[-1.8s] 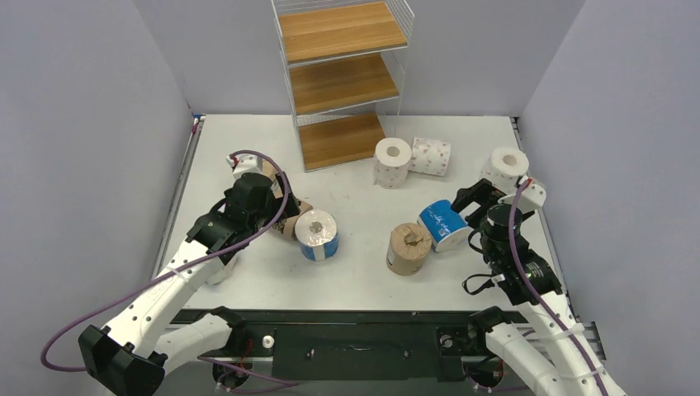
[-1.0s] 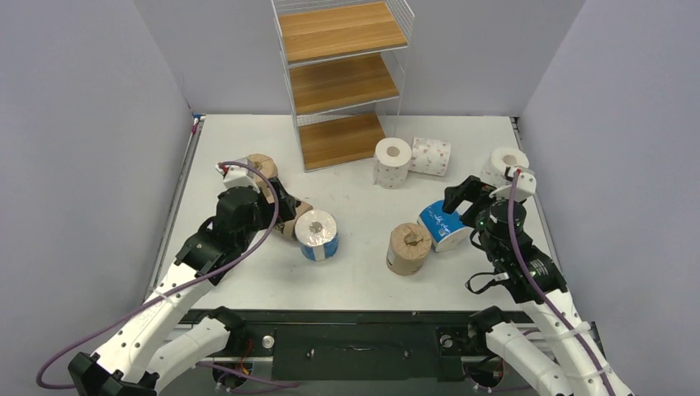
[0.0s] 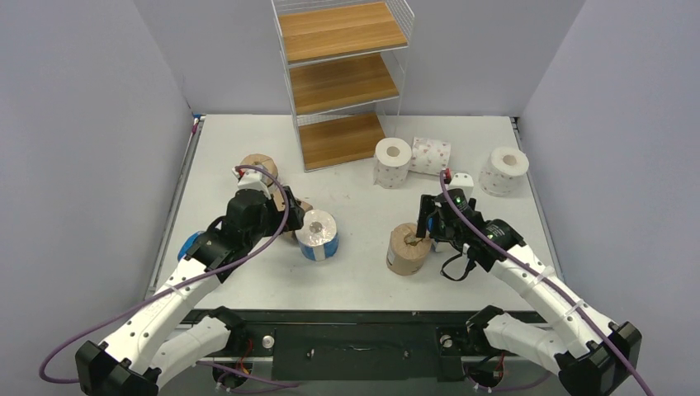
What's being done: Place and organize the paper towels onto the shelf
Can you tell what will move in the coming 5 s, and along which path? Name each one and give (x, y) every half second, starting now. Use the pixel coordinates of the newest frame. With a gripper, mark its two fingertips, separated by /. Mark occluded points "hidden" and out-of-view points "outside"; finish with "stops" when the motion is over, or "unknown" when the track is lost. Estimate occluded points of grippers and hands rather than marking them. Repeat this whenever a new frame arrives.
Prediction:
brown paper-wrapped roll: (409, 248) (409, 248) (409, 248) (406, 248) (405, 246) (398, 218) (383, 175) (363, 125) (354, 107) (345, 109) (338, 108)
robot's left gripper: (273, 217)/(303, 211) (276, 218)/(306, 213) (278, 220)/(307, 215) (279, 221)/(308, 215) (276, 220)/(305, 213) (271, 218)/(300, 209) (267, 199)/(296, 187) (267, 177)/(293, 165) (284, 142)/(314, 141) (301, 126)/(333, 137) (313, 118)/(344, 132)
robot's right gripper: (418, 225)/(442, 227) (411, 234)/(430, 235) (409, 243)/(427, 243) (406, 243)/(419, 243) (409, 243)/(417, 243) (410, 219)/(418, 219) (392, 167)/(400, 167) (375, 121)/(382, 122) (365, 104)/(371, 106) (353, 101)/(362, 105) (347, 101)/(354, 105)

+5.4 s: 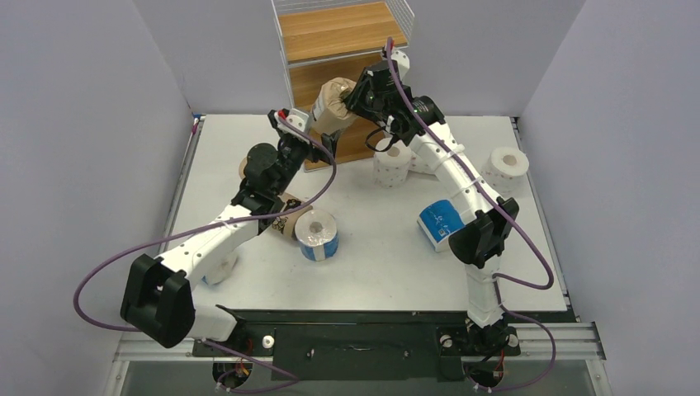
brown paper-wrapped roll: (332, 106) (327, 103) (327, 97) (327, 97) (329, 96) (332, 88) (334, 84) (333, 85) (331, 85) (331, 85) (326, 85)
robot's left gripper: (308, 115)/(340, 129) (308, 113)/(339, 128) (311, 111)/(343, 124) (309, 110)/(341, 120) (310, 105)/(341, 114) (313, 97)/(341, 104) (315, 89)/(343, 95) (313, 94)/(343, 99) stops
robot's right gripper: (345, 100)/(351, 104) (338, 100)/(344, 103) (337, 95)/(343, 98) (335, 92)/(344, 97) (337, 85)/(346, 92) (343, 86)/(357, 96) (368, 80)/(383, 92) (375, 104)/(389, 115) (353, 118)/(359, 125) (341, 119)/(344, 124) (337, 109)/(339, 113)

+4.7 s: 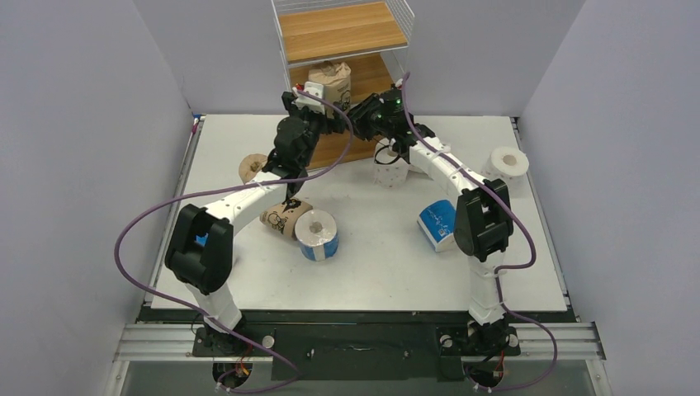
brown paper-wrapped roll: (330, 85) (328, 84) (334, 82) (349, 78) (357, 77) stops
robot's left gripper: (312, 96)/(342, 102) (308, 97)/(339, 103) (317, 92)/(347, 99) (333, 86)/(363, 93) (342, 87)/(372, 95) (330, 109)/(362, 117) (288, 164)/(321, 165) (270, 194)/(302, 194) (267, 200)/(299, 201) stops
robot's right gripper: (337, 116)/(340, 121) (338, 104)/(340, 109) (351, 98)/(354, 105) (375, 109)/(380, 118) (388, 107)/(394, 115) (386, 109)/(399, 118) (375, 112)/(401, 119) (379, 102)/(404, 110) (377, 91)/(403, 99) (367, 90)/(393, 98) (359, 85)/(384, 93)

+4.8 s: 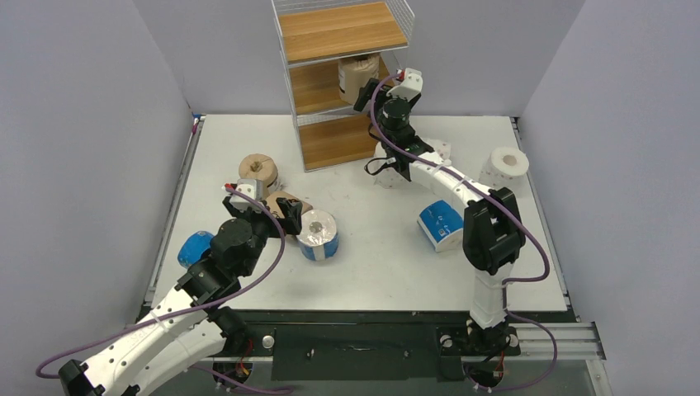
brown paper-wrapped roll: (359, 79) (359, 74) (359, 71) (359, 70) (359, 70) (359, 69) (359, 67) stops
robot's right gripper: (361, 88)/(386, 95) (359, 82)/(383, 91) (369, 72)/(393, 83) (354, 91)/(377, 98) (341, 84)/(359, 90) (341, 80)/(355, 87) (354, 67)/(366, 77) (366, 62)/(377, 73) (370, 63)/(383, 75) (373, 97)/(392, 109) (409, 160)/(438, 173)

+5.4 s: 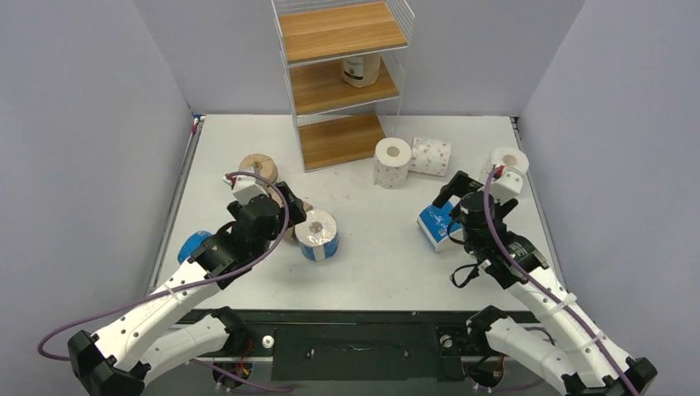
blue-wrapped white roll: (317, 235) (317, 235) (317, 235) (317, 235) (318, 235) (320, 235) (326, 241) (328, 242) (352, 241) stops
robot's left gripper: (271, 213)/(301, 202) (295, 220)/(322, 214) (285, 224)/(314, 217) (294, 229)/(319, 224) (293, 235)/(314, 230) (301, 233)/(315, 229) (308, 236)/(319, 235) (311, 235)/(322, 235) (337, 231)/(347, 231) (335, 229)/(355, 231) (306, 213)/(337, 213)
robot's right gripper: (443, 187)/(473, 204) (460, 214)/(483, 237) (436, 208)/(458, 225) (426, 208)/(450, 222) (424, 210)/(448, 224) (425, 214)/(449, 227) (425, 215)/(450, 227) (417, 202)/(442, 213) (418, 202)/(443, 212) (424, 203)/(450, 214) (415, 203)/(441, 213)

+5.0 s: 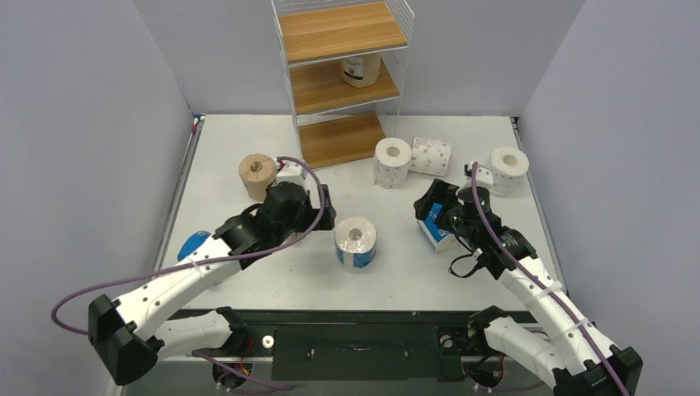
blue-wrapped white roll: (355, 242) (355, 242) (355, 242) (355, 242) (355, 243) (365, 223) (375, 202) (384, 181) (388, 99) (386, 61) (381, 44)
robot's left gripper: (302, 213)/(334, 212) (275, 217)/(306, 213) (274, 223)/(304, 218) (275, 230)/(304, 224) (275, 230)/(305, 225) (277, 231)/(306, 226) (279, 231)/(308, 225) (279, 207)/(308, 199) (284, 166)/(312, 158) (307, 92)/(338, 98) (333, 63)/(366, 85)
robot's right gripper: (415, 203)/(441, 212) (380, 203)/(409, 208) (363, 218)/(393, 218) (357, 234)/(383, 231) (356, 237)/(381, 233) (357, 238)/(375, 235) (360, 238)/(371, 237) (390, 183)/(401, 186) (399, 100)/(410, 105) (401, 57)/(411, 64) (394, 44)/(402, 52)

